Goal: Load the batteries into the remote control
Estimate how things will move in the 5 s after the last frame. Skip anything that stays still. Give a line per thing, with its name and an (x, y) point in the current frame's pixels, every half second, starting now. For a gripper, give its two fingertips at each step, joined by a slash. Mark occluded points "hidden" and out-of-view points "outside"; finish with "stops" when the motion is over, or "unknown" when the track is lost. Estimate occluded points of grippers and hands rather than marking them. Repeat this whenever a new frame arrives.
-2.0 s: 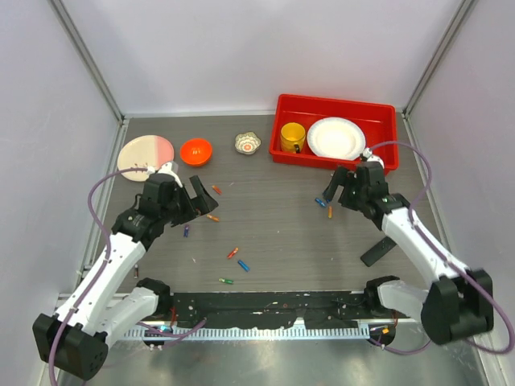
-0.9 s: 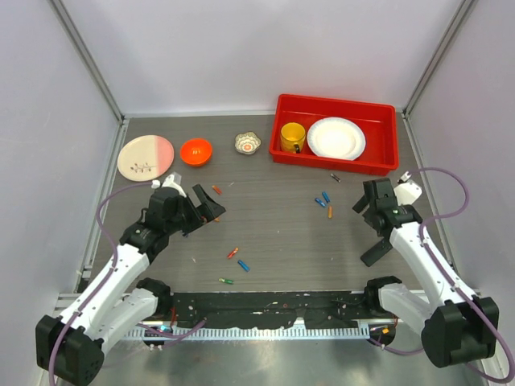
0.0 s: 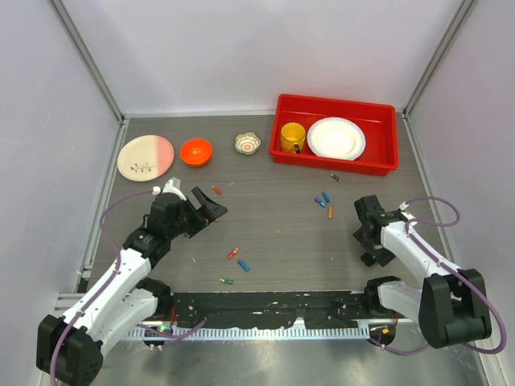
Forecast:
black remote control: (381, 249) (376, 241) hidden hidden (274, 229) stops
black battery cover: (370, 257) (365, 249) hidden hidden (272, 242) (271, 242) (267, 241) stops
robot's left gripper: (208, 222)/(225, 209) (209, 221)/(225, 208) (204, 224)/(221, 210) (197, 219)/(214, 208) (194, 223)/(210, 210) (191, 226)/(210, 212) (210, 222)/(234, 214) (256, 211)/(278, 221) (264, 216)/(281, 228) (269, 218)/(284, 229) (270, 218)/(281, 226)
robot's right gripper: (365, 243)/(382, 261) (366, 243)/(374, 252) (340, 223)/(350, 229) (283, 216)/(294, 214) (269, 233)/(280, 231) (260, 239)/(282, 236) (281, 212)/(309, 213) (300, 223)/(326, 223) (303, 226)/(329, 225) stops

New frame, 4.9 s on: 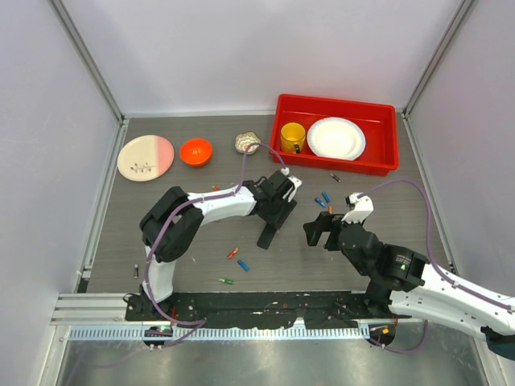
black remote control: (273, 228) (273, 227) (271, 223) (264, 212) (263, 200) (262, 200) (262, 201) (264, 202) (282, 202) (280, 207) (279, 209)
black battery cover: (266, 240) (265, 238) (263, 236) (262, 228) (264, 220) (264, 221) (263, 222) (264, 224) hidden hidden hidden
robot's left gripper: (270, 218)/(281, 226) (271, 218)/(282, 226) (272, 219)/(281, 224) (267, 196)/(273, 197) (262, 186)/(262, 186) (262, 189)/(261, 188) (263, 189)/(262, 189) (263, 190)/(261, 189) (252, 178)/(267, 178) (258, 197)/(279, 197) (271, 198)/(284, 198)
robot's right gripper: (304, 226)/(331, 225) (310, 226)/(337, 228) (318, 221)/(343, 226) (296, 226)/(318, 225) (270, 227)/(288, 222) (262, 214)/(274, 212) (256, 219)/(263, 217) (258, 226)/(262, 223) (280, 221)/(290, 216) (281, 225)/(292, 219) (279, 226)/(290, 221)

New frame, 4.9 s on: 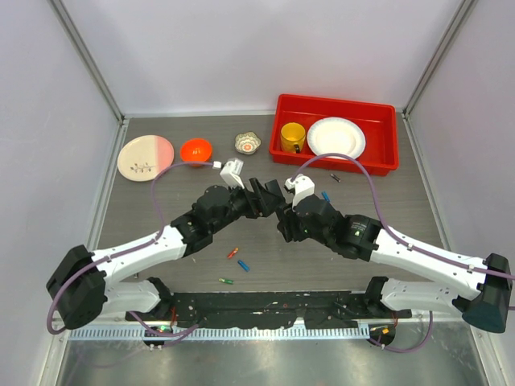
black remote control: (279, 209) (279, 210) (275, 214) (255, 208) (247, 202) (245, 200) (245, 200) (245, 200) (246, 202) (253, 207) (260, 211)
black battery cover: hidden hidden (281, 234) (264, 224) (258, 217) (257, 215) (257, 215) (257, 216) (258, 217) (264, 223) hidden
robot's left gripper: (270, 198)/(284, 198) (279, 203)/(285, 204) (280, 205)/(282, 205) (254, 200)/(256, 200) (248, 195)/(249, 196) (248, 195)/(249, 195) (248, 196)/(250, 196) (246, 194)/(248, 195) (246, 195)/(247, 196) (254, 203)/(255, 203) (266, 207)/(266, 206)
robot's right gripper: (279, 226)/(290, 221) (279, 227)/(290, 221) (275, 229)/(292, 220) (272, 221)/(293, 217) (262, 210)/(275, 217) (254, 211)/(265, 218) (255, 211)/(262, 215) (255, 210)/(262, 215) (258, 207)/(273, 211) (269, 211)/(294, 204) (268, 233)/(293, 220)

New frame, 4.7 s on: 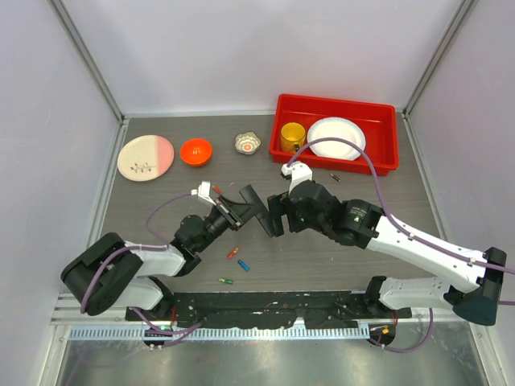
black remote control: (258, 211) (262, 212) (265, 214) (262, 210) (252, 206) (243, 213) (241, 220) (242, 225) (246, 229) stops
black battery cover: (268, 227) hidden hidden hidden hidden hidden (307, 220) stops
robot's left gripper: (260, 205)/(261, 204) (267, 207)/(267, 206) (267, 207)/(268, 206) (267, 206)/(267, 205) (253, 195)/(254, 195) (242, 208)/(243, 208) (242, 216)/(243, 216) (242, 219)/(243, 218) (249, 224)/(250, 224) stops
robot's right gripper: (270, 222)/(295, 211) (268, 237)/(291, 224) (273, 236)/(287, 228) (275, 235)/(287, 228) (293, 225)/(306, 220) (304, 227)/(316, 225) (299, 224)/(315, 222) (324, 206)/(340, 209) (328, 210)/(339, 213) (327, 213)/(336, 215) (329, 213)/(335, 214)

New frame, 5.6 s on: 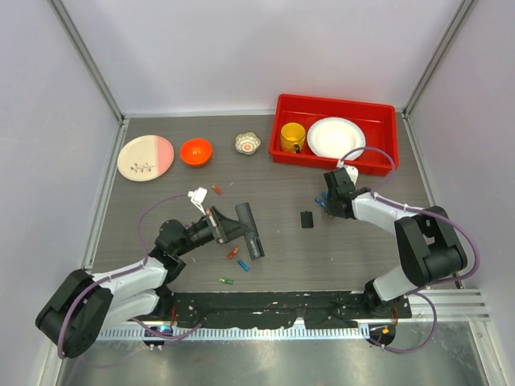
black remote control: (249, 231) (240, 226) (211, 217) (215, 221) (217, 223) (219, 224) (228, 230) (234, 235) stops
robot's left gripper: (252, 226)/(253, 226) (245, 221)/(246, 221) (211, 211)/(212, 211) (215, 216)/(216, 216) (217, 217)/(217, 216) (219, 219)/(220, 218) (235, 229)/(235, 229) stops
robot's right gripper: (330, 211)/(333, 212) (299, 216)/(302, 217) (294, 199)/(295, 202) (292, 198)/(294, 201) (290, 198)/(295, 205) (286, 187)/(297, 192) (282, 209)/(302, 203) (284, 206)/(301, 198) (285, 204)/(302, 197) (284, 203)/(297, 198) (283, 202)/(294, 198)

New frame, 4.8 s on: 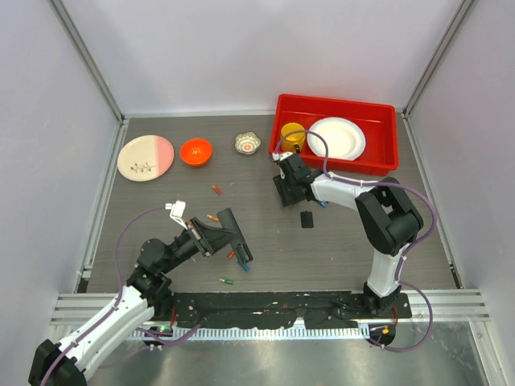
robot's right gripper: (284, 202)/(295, 198) (285, 205)/(296, 202) (287, 203)/(293, 202) (309, 182)/(319, 181) (326, 181)/(335, 181) (328, 178)/(335, 178) (324, 180)/(331, 180) (324, 180)/(327, 181) (309, 182)/(311, 182) (287, 203)/(289, 203) (283, 215)/(286, 215)

